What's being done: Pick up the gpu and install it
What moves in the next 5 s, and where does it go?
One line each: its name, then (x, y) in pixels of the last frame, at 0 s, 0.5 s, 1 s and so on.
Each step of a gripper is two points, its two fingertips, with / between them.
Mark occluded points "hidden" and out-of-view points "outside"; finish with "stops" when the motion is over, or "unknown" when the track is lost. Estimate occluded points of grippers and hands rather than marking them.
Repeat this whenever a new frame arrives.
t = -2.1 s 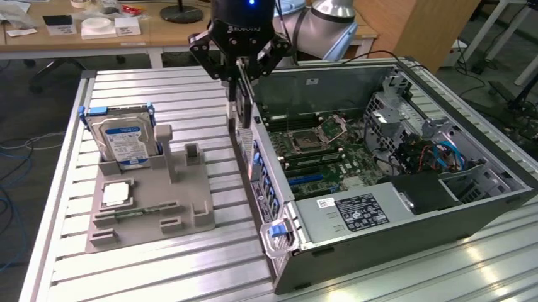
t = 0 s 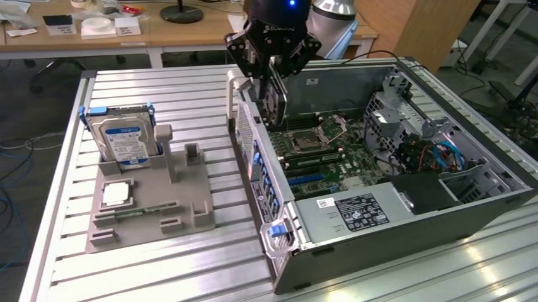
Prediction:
graphics card: (272, 94) (278, 95) (284, 94) (291, 94) (299, 92) (307, 92) (314, 91) (319, 90) (326, 90) (332, 89) (338, 87)
gripper: (271, 94)/(260, 95) (275, 97)/(264, 98) (282, 96)/(271, 97) (290, 96)/(279, 97) (296, 95)/(286, 96) (303, 95)/(293, 95) (309, 94)/(299, 95) (314, 94)/(304, 94) (320, 93)/(310, 94) (326, 93)/(316, 93) (332, 92)/(322, 93)

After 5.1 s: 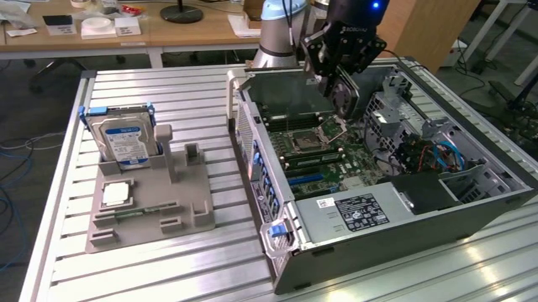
graphics card: (340, 87) (347, 87) (352, 86) stops
gripper: (333, 92)/(324, 93) (340, 91)/(330, 92) (346, 91)/(337, 91) (352, 90)/(342, 91) stops

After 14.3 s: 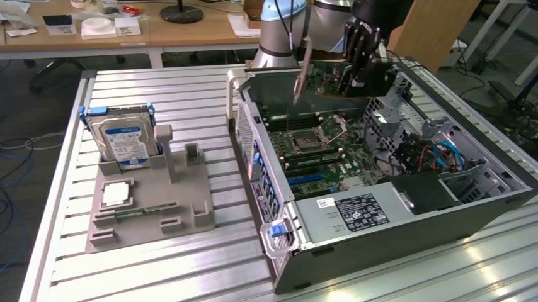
graphics card: (346, 79) (346, 79) (346, 80) (346, 80) (346, 80) (345, 81) (344, 82) (343, 83) (342, 84) (340, 87) (339, 92)
gripper: (346, 88)/(349, 95) (346, 88)/(350, 95) (347, 89)/(351, 95) (347, 89)/(352, 96) (347, 89)/(352, 96) (347, 89)/(352, 96) (344, 88)/(349, 94) (343, 90)/(347, 97) (342, 93)/(347, 100) (341, 97)/(346, 103) (339, 101)/(344, 107)

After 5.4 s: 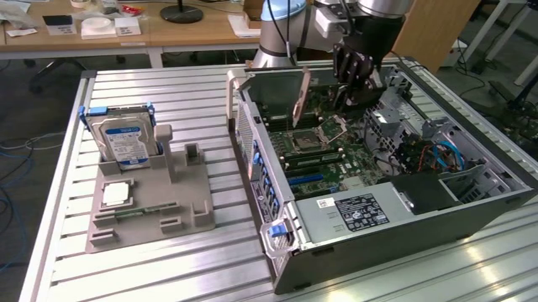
graphics card: (338, 96) (337, 98) (335, 102) (331, 107) (331, 111) (332, 115) (331, 118) (328, 122) (325, 126) (322, 129) (320, 132)
gripper: (339, 104)/(344, 111) (338, 107)/(342, 114) (340, 112)/(344, 119) (334, 116)/(338, 123) (334, 121)/(338, 128) (334, 122)/(339, 130) (333, 126)/(337, 133) (330, 129)/(334, 137) (329, 132)/(333, 140) (326, 136)/(329, 143) (324, 139)/(328, 146)

